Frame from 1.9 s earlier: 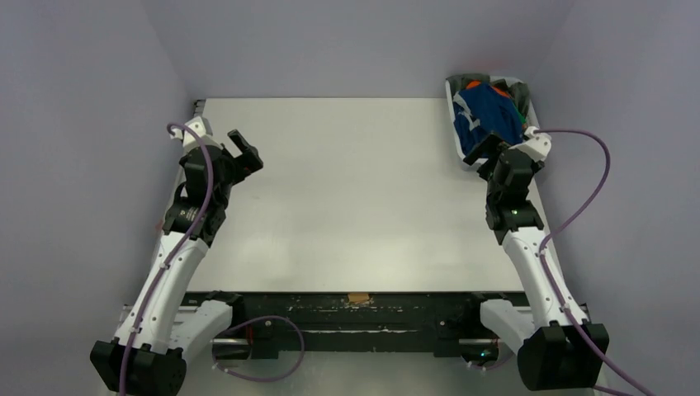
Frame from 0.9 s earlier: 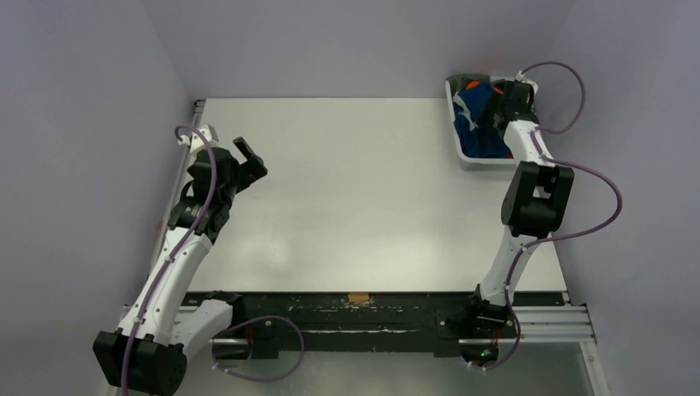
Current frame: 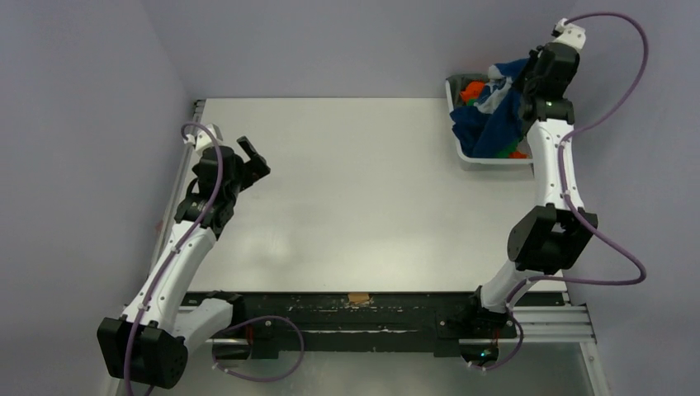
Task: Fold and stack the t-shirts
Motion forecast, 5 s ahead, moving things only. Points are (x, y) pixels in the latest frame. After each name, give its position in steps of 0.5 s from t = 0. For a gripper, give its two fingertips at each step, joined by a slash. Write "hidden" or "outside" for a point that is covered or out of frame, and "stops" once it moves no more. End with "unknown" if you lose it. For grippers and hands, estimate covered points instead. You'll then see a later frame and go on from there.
blue t-shirt with white print: (493, 113) (470, 87) (372, 70) (358, 162) (360, 189) (360, 189) (360, 189) (358, 190) (351, 170) (338, 137) (334, 141)
robot's left gripper: (233, 176)/(261, 159) (234, 172)/(261, 155) (233, 173)/(261, 156) (238, 181)/(265, 165) (294, 185)/(317, 172) (287, 203)/(312, 191) (296, 195)/(313, 184) (310, 197)/(310, 197) (301, 157)/(301, 157) (262, 112)/(262, 112) (232, 113)/(232, 113)
robot's right gripper: (526, 71)/(527, 72) (508, 12)/(510, 12) (396, 1)/(398, 1) (402, 113)/(425, 118) (398, 133)/(423, 135) (403, 170)/(427, 171) (407, 195)/(430, 196) (412, 201)/(413, 201) (415, 139)/(415, 139) (434, 77)/(434, 77) (446, 77)/(446, 77)

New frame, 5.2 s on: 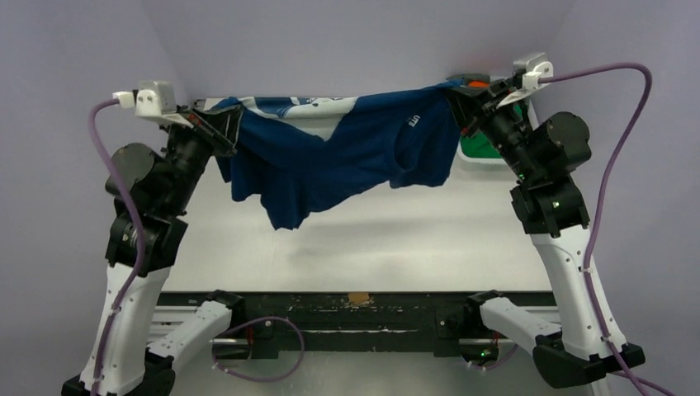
blue t-shirt with white print: (334, 148) (336, 165) (336, 178) (336, 178) (336, 178) (337, 178) (339, 178) (341, 178) (339, 184) stops
robot's left gripper: (239, 103)/(239, 103) (275, 145)/(301, 137) (263, 180)/(292, 169) (281, 218)/(301, 209) (281, 234)/(299, 225) (286, 226)/(298, 219) (298, 204)/(299, 204) (301, 200)/(301, 200) (302, 207)/(302, 207) (301, 223)/(304, 221) (303, 209)/(307, 207)
robot's right gripper: (444, 85)/(444, 85) (404, 154)/(428, 158) (410, 157)/(437, 162) (408, 176)/(433, 179) (407, 177)/(432, 179) (407, 177)/(432, 179) (407, 177)/(432, 179) (409, 185)/(433, 187) (396, 212)/(419, 210) (395, 222)/(416, 219) (399, 221)/(415, 219)

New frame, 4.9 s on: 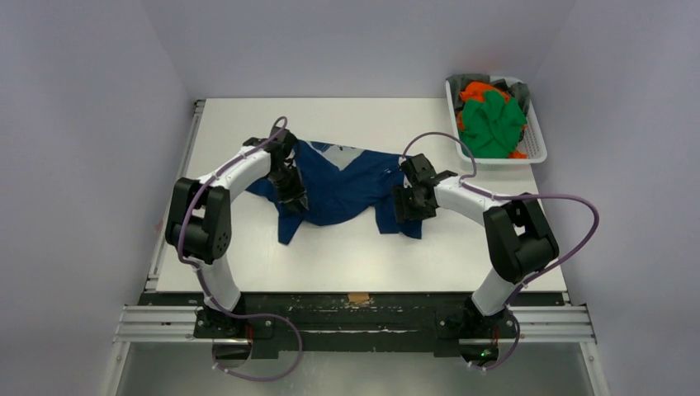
blue t-shirt with white print: (337, 188) (336, 189) (336, 189) (336, 189) (336, 188) (331, 183) (326, 178) (322, 173) (318, 168) (330, 171) (344, 176)
robot's left gripper: (302, 211)/(307, 209) (302, 213)/(306, 212) (280, 222)/(286, 219) (292, 210)/(299, 206) (300, 216)/(300, 216) (293, 191)/(293, 191) (271, 111)/(271, 111) (177, 73)/(177, 73) (123, 70)/(123, 70) (227, 89)/(245, 80) (260, 153)/(285, 138)
robot's right gripper: (398, 221)/(415, 219) (400, 221)/(415, 219) (400, 221)/(415, 219) (400, 221)/(415, 219) (404, 220)/(412, 219) (413, 204)/(413, 204) (418, 109)/(418, 109) (472, 68)/(472, 68) (491, 57)/(491, 57) (451, 100)/(458, 100) (415, 132)/(440, 131)

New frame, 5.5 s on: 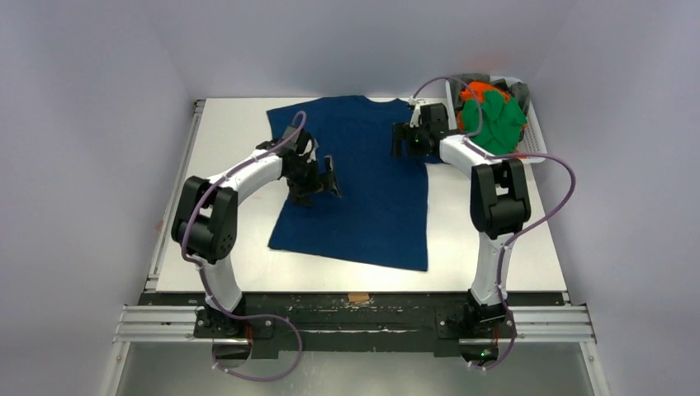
blue t-shirt with white print: (357, 179) (343, 184) (328, 188) (320, 191) (321, 193) (323, 195) (330, 197) (330, 197) (338, 204) (347, 212) (357, 220)
robot's left gripper: (314, 205)/(340, 195) (310, 206)/(332, 189) (287, 187)/(307, 168) (269, 172)/(290, 152) (299, 202)/(321, 185) (293, 203)/(314, 184) (286, 203)/(308, 185) (283, 203)/(304, 184) (295, 186)/(316, 169) (298, 196)/(323, 183) (290, 204)/(315, 190)
robot's right gripper: (392, 152)/(414, 150) (376, 172)/(396, 168) (320, 218)/(333, 205) (341, 208)/(357, 195) (368, 219)/(381, 211) (409, 250)/(419, 248) (400, 221)/(420, 222) (344, 161)/(362, 159) (379, 175)/(397, 177) (406, 223)/(426, 226) (386, 182)/(408, 184)

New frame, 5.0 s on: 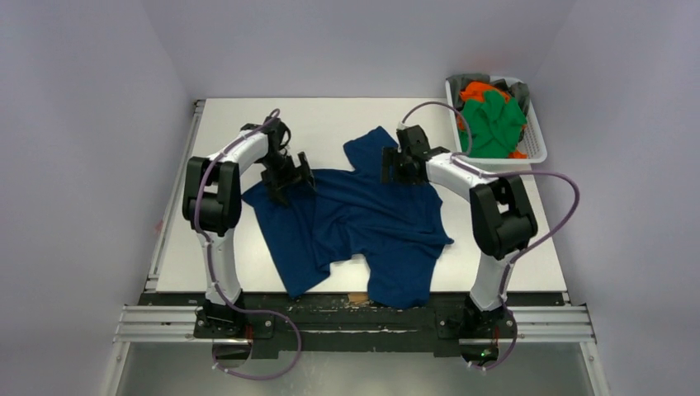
blue t-shirt with white print: (358, 221) (363, 213) (367, 202) (367, 189) stops
robot's left gripper: (290, 205)/(315, 191) (294, 189)/(317, 174) (300, 166)/(318, 146) (298, 144)/(311, 123) (259, 159)/(280, 138) (255, 231)/(272, 213) (249, 224)/(258, 212) (253, 219)/(262, 209) (258, 225)/(267, 214) (261, 224)/(269, 213) (267, 222)/(275, 211)
robot's right gripper: (384, 180)/(405, 182) (394, 167)/(415, 170) (403, 144)/(423, 148) (404, 129)/(424, 134) (417, 126)/(443, 130) (419, 152)/(445, 156) (417, 154)/(442, 158) (418, 157)/(443, 161) (413, 179)/(436, 183) (403, 190)/(424, 193) (418, 192)/(439, 199)

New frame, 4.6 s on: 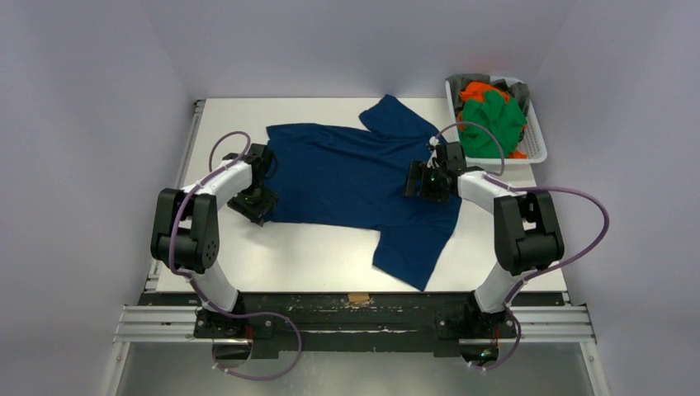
blue t-shirt with white print: (368, 184) (371, 185) (375, 186) (379, 187) (380, 187) (379, 189) (374, 194) (370, 196) (370, 195) (368, 199) (365, 205)
robot's left gripper: (262, 224)/(270, 213) (269, 222)/(277, 211) (271, 232)/(280, 221) (269, 236)/(277, 226) (277, 229)/(282, 222) (280, 229)/(280, 229) (270, 251)/(270, 251) (265, 249)/(265, 249) (266, 247)/(266, 247) (266, 249)/(266, 249) (260, 264)/(260, 264)
robot's right gripper: (403, 195)/(424, 199) (426, 191)/(448, 200) (432, 192)/(453, 201) (432, 192)/(454, 201) (440, 194)/(463, 204) (439, 193)/(462, 203) (419, 214)/(443, 220) (417, 260)/(439, 264) (421, 286)/(437, 290) (430, 291)/(430, 291) (429, 298)/(429, 298)

